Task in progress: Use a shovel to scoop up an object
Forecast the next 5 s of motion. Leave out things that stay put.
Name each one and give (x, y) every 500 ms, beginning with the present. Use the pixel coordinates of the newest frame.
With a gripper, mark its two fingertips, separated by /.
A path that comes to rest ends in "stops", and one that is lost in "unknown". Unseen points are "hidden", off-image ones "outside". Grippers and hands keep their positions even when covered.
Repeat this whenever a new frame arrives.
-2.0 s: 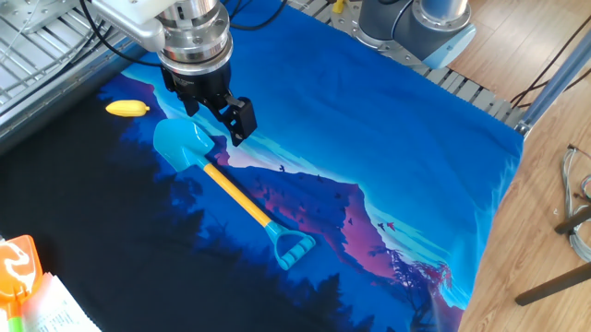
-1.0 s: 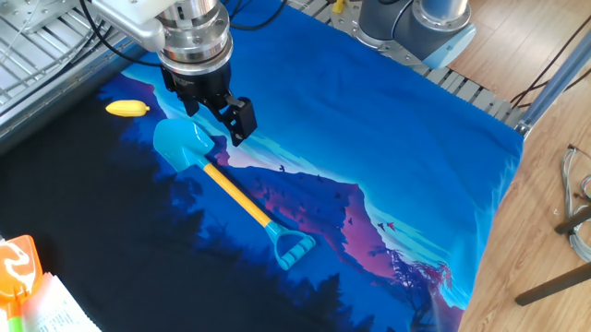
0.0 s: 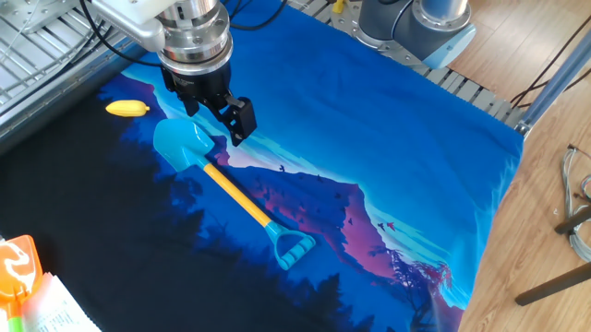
gripper: (218, 130)/(215, 128) (212, 146)/(207, 141) (233, 142)/(215, 133) (240, 143)/(204, 145) (232, 144)/(191, 159) (241, 164)/(203, 180) (240, 170)/(196, 189) (251, 170)/(203, 194) (255, 179)/(216, 205) (262, 197)/(229, 224) (268, 207)/(245, 227)

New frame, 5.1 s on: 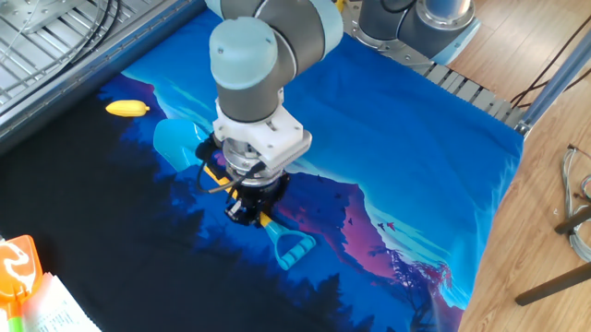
blue toy shovel with yellow shaft: (233, 191) (243, 191) (245, 190) (241, 182) (235, 168) (232, 161) (230, 159) (225, 158) (223, 157) (223, 159) (218, 154)
gripper: (268, 216)/(257, 224) (272, 219)/(267, 223) (275, 213)/(271, 217) (272, 200)/(268, 203) (266, 183)/(262, 187) (264, 175)/(260, 179) (259, 178)/(255, 181) (252, 178)/(248, 181) (253, 177)/(248, 180) (255, 178)/(251, 182) (247, 169)/(243, 172)

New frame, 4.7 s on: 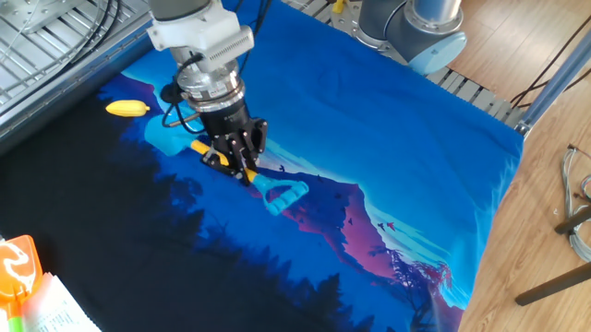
blue toy shovel with yellow shaft: (223, 160) (214, 150) (205, 140) (199, 134) (192, 126) (183, 117) (179, 110) stops
yellow toy banana: (127, 108) (127, 103) (125, 98) (118, 93) (109, 88) (99, 84) stops
gripper: (254, 177)/(250, 180) (245, 166)/(241, 170) (238, 156)/(234, 159) (234, 149)/(230, 153) (228, 144)/(225, 147) (217, 133)/(214, 136) (211, 123)/(209, 126) (213, 119)/(211, 122) stops

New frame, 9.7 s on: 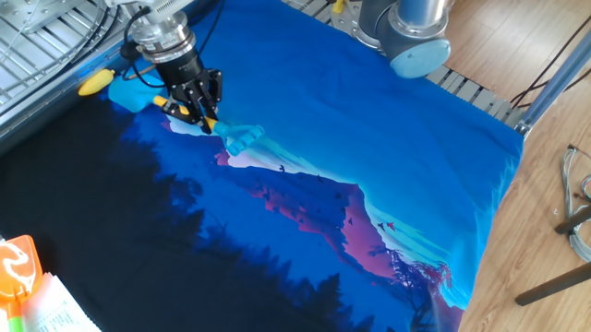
blue toy shovel with yellow shaft: (183, 112) (179, 112) (175, 112) (174, 112) (173, 115) (173, 116) (173, 124) (173, 135) (175, 144) (177, 152) (177, 160)
yellow toy banana: (96, 82) (100, 86) (104, 90) (107, 83) (108, 92) (110, 89) (111, 94) (114, 100) (118, 105) (121, 110) (122, 114)
gripper: (213, 127)/(212, 128) (209, 125)/(209, 126) (206, 124)/(206, 125) (208, 125)/(207, 125) (207, 129)/(207, 129) (207, 132)/(206, 133) (206, 141)/(205, 141) (205, 153)/(204, 154) (206, 164)/(205, 165) (208, 175)/(208, 175) (206, 183)/(206, 183)

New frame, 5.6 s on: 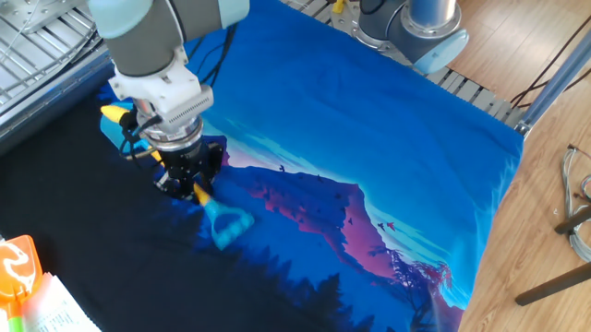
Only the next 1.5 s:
gripper: (216, 185)/(189, 205) (219, 177)/(188, 202) (212, 159)/(192, 175) (199, 136)/(198, 137)

